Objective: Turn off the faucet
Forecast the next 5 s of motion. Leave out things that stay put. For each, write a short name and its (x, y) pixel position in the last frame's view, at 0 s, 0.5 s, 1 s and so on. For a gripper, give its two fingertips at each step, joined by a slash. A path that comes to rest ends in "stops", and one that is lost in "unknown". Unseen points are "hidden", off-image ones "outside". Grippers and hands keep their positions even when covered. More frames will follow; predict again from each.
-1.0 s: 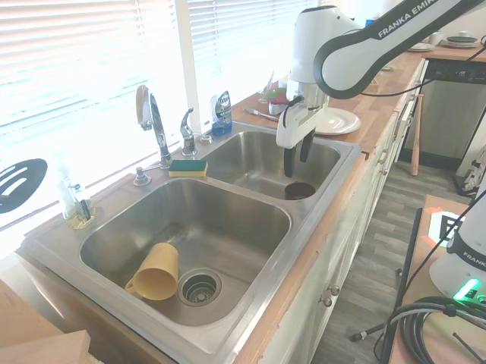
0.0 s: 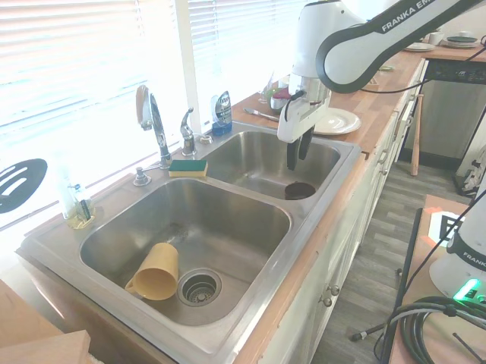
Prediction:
robot gripper: (292, 169)/(301, 159) (297, 162)/(301, 158) (289, 150)/(292, 149) (223, 117)/(225, 116) (180, 93)/(181, 93) (177, 99)/(179, 98) (182, 107)/(183, 106) (192, 114)/(193, 112) (202, 120)/(204, 118) (208, 129)/(210, 127) (230, 135)/(232, 133)

